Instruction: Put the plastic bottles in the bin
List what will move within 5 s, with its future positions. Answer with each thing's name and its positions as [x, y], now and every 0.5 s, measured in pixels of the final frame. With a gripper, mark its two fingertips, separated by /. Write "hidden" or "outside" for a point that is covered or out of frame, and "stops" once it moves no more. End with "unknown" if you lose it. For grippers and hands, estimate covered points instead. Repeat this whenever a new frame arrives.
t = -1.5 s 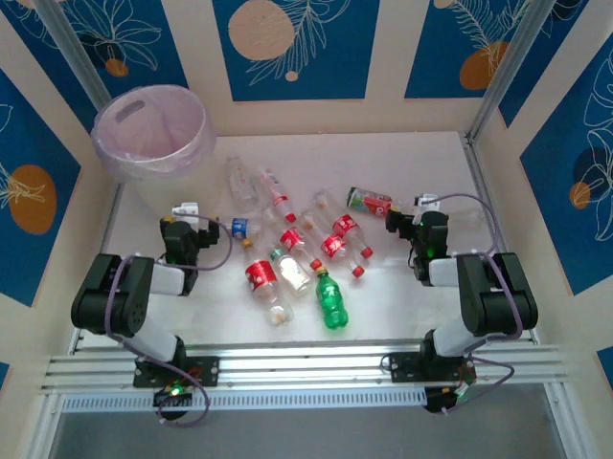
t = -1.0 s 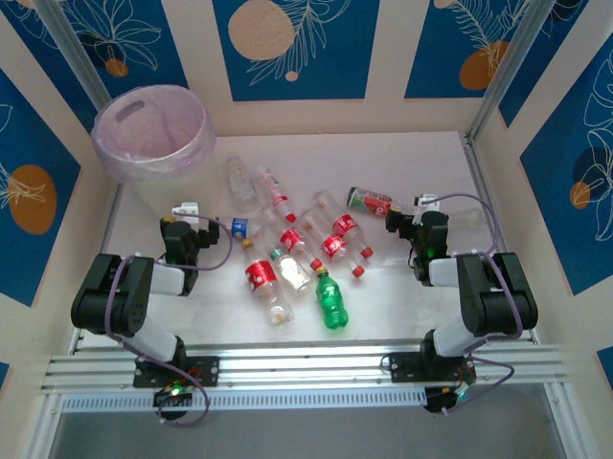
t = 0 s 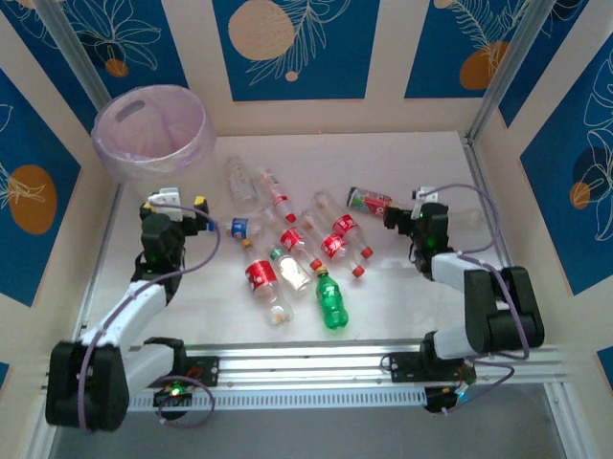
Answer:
clear cola bottle with red label: [443, 223] [443, 223] [443, 223] [445, 224] [447, 226] [440, 227] [397, 222] [353, 218] [333, 214] [330, 208] [294, 189]
robot's left gripper: [159, 202]/[196, 199] [153, 221]/[190, 213] [190, 217]/[224, 214] [206, 213]/[241, 215] [209, 212]/[244, 213] [229, 211]/[263, 213] [295, 208]/[321, 213] [322, 217]/[342, 222] [329, 223]/[344, 226] [330, 221]/[342, 223] [288, 154]/[299, 155]
robot's right gripper: [395, 207]/[427, 209] [442, 195]/[472, 216] [452, 211]/[468, 240] [452, 210]/[465, 237] [453, 215]/[463, 232] [459, 210]/[468, 224] [370, 202]/[383, 210] [336, 201]/[349, 206] [330, 198]/[342, 203] [327, 192]/[351, 201] [368, 180]/[391, 193]

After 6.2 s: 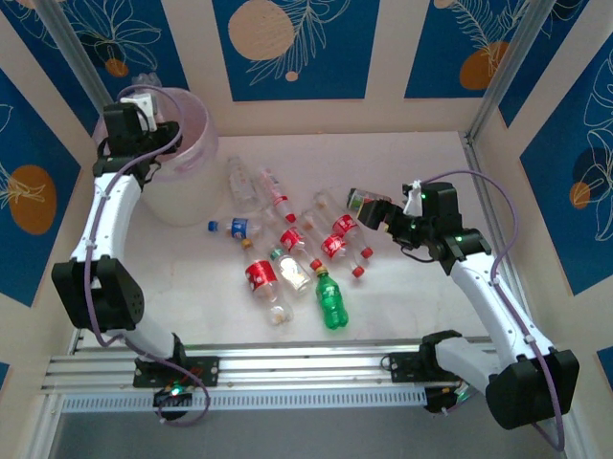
clear cola bottle with red label: [156, 123] [163, 139] [169, 152] [172, 160] [173, 166] [176, 171] hidden hidden hidden hidden hidden
bottle with red and green label: [380, 205] [380, 205] [380, 205] [380, 205] [380, 205] [380, 205] [380, 205] [381, 204] [385, 203] [395, 197] [363, 198]
robot's left gripper: [160, 132]/[175, 129] [167, 140]/[182, 138] [174, 155]/[188, 156] [174, 158]/[195, 159] [170, 153]/[196, 154] [148, 126]/[181, 128] [189, 187]/[216, 183] [249, 219]/[270, 214] [269, 209]/[289, 204] [272, 206]/[291, 200] [294, 207]/[311, 198]
robot's right gripper: [361, 214]/[385, 228] [360, 219]/[385, 232] [357, 219]/[382, 232] [356, 220]/[381, 233] [360, 226]/[387, 237] [365, 232]/[393, 234] [378, 203]/[407, 196] [373, 210]/[398, 201] [379, 223]/[400, 217] [392, 216]/[409, 215] [360, 220]/[374, 219]

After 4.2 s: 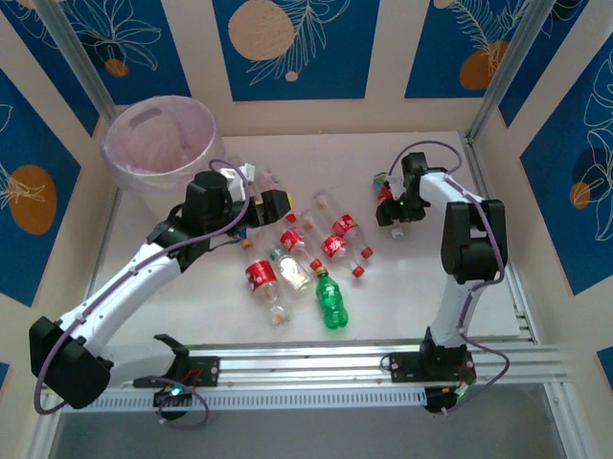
bottle with red and green label: [387, 203] [400, 193] [338, 202] [315, 201] [316, 199] [307, 163] [207, 102] [170, 116] [174, 138] [183, 157] [189, 166]
robot's left gripper: [272, 207]/[291, 201] [277, 208]/[294, 200] [308, 202]/[326, 195] [309, 204]/[325, 197] [311, 202]/[323, 197] [303, 174]/[318, 171] [191, 94]/[211, 90] [147, 118]/[167, 115] [164, 152]/[180, 151] [175, 167]/[194, 165] [171, 167]/[200, 164]
robot's right gripper: [384, 223]/[403, 220] [392, 215]/[409, 215] [335, 228]/[347, 225] [313, 230]/[323, 225] [309, 230]/[324, 224] [346, 202]/[366, 201] [353, 211]/[372, 215] [353, 219]/[374, 224] [355, 223]/[377, 228] [357, 224]/[380, 228] [358, 226]/[382, 230]

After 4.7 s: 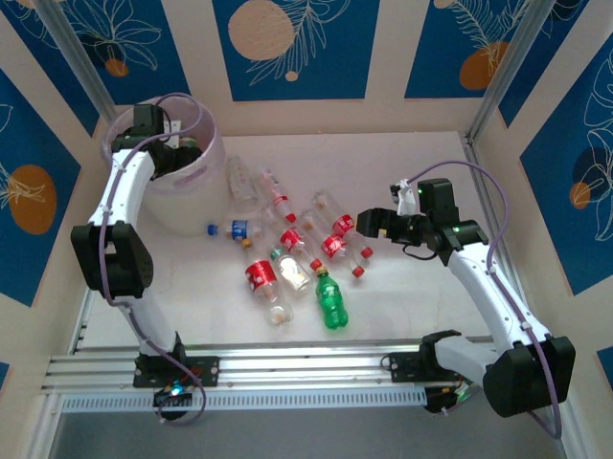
clear cola bottle with red label: [342, 222] [342, 222] [342, 222] [343, 221] [347, 218] [349, 205] [340, 200] [332, 205] [331, 204] [323, 194] [272, 141]
robot's left gripper: [173, 167]/[197, 165] [167, 159]/[199, 156] [145, 137]/[183, 134] [217, 213]/[245, 208] [233, 222]/[258, 213] [249, 216]/[268, 203] [295, 204]/[315, 194] [320, 207]/[339, 198] [326, 200]/[337, 193] [321, 198]/[331, 193] [267, 126]/[277, 123]
robot's right gripper: [357, 224]/[381, 228] [362, 226]/[388, 229] [353, 237]/[378, 232] [346, 235]/[368, 230] [347, 241]/[369, 237] [355, 232]/[374, 230] [336, 226]/[352, 225] [329, 230]/[344, 230] [326, 232]/[341, 232] [328, 232]/[352, 229] [360, 224]/[385, 227]

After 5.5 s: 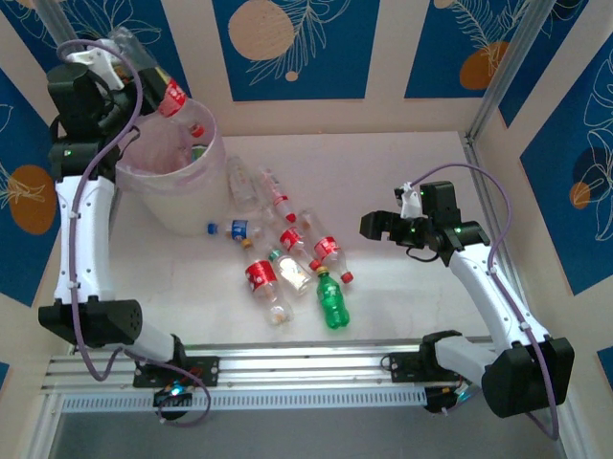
clear cola bottle with red label: [157, 81] [153, 124] [169, 150] [173, 159] [174, 162] [176, 164] stops
clear cola bottle with red label: [324, 245] [324, 245] [324, 245] [324, 245] [324, 245] [324, 245] [324, 245] [326, 242] [330, 238] [335, 224] [334, 217]
robot's left gripper: [146, 80]/[159, 75] [144, 121]/[157, 118] [165, 155]/[176, 153] [169, 165]/[188, 161] [165, 155]/[194, 149] [156, 123]/[187, 116] [204, 169]/[229, 166] [246, 215]/[269, 208] [260, 221]/[283, 214] [265, 214]/[286, 203] [292, 215]/[314, 204]
robot's right gripper: [363, 227]/[389, 231] [363, 228]/[389, 233] [361, 230]/[388, 235] [362, 230]/[389, 235] [362, 232]/[389, 236] [343, 256]/[371, 254] [325, 259]/[353, 254] [326, 262]/[353, 257] [330, 261]/[353, 257] [338, 252]/[357, 249] [328, 238]/[346, 237]

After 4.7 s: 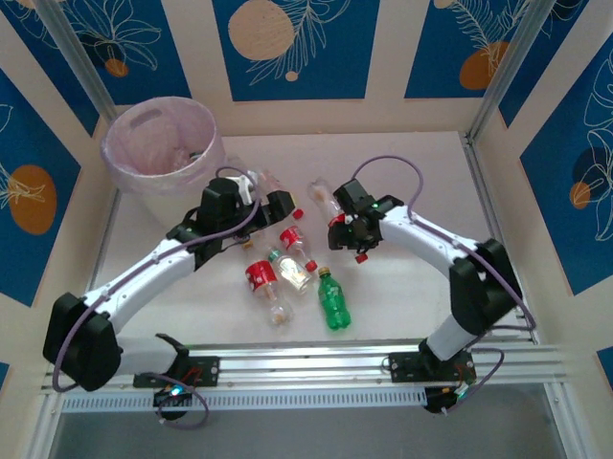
clear cola bottle with red label: [337, 218] [332, 216] [326, 214] [306, 195] [264, 151] [222, 106] [131, 99] [151, 132] [164, 147] [174, 153] [179, 156]
robot's left gripper: [273, 213]/[294, 202] [303, 214]/[325, 203] [317, 210]/[329, 204] [317, 211]/[328, 205] [319, 198]/[330, 194] [250, 105]/[263, 102] [121, 97]/[135, 90] [140, 130]/[153, 125] [159, 150]/[172, 148] [174, 160]/[187, 158] [170, 163]/[197, 159]
robot's right gripper: [338, 243]/[357, 242] [322, 239]/[340, 238] [318, 240]/[335, 240] [322, 238]/[346, 237] [352, 225]/[382, 225] [365, 228]/[395, 233] [364, 229]/[394, 235] [360, 231]/[391, 236] [354, 234]/[384, 238] stops

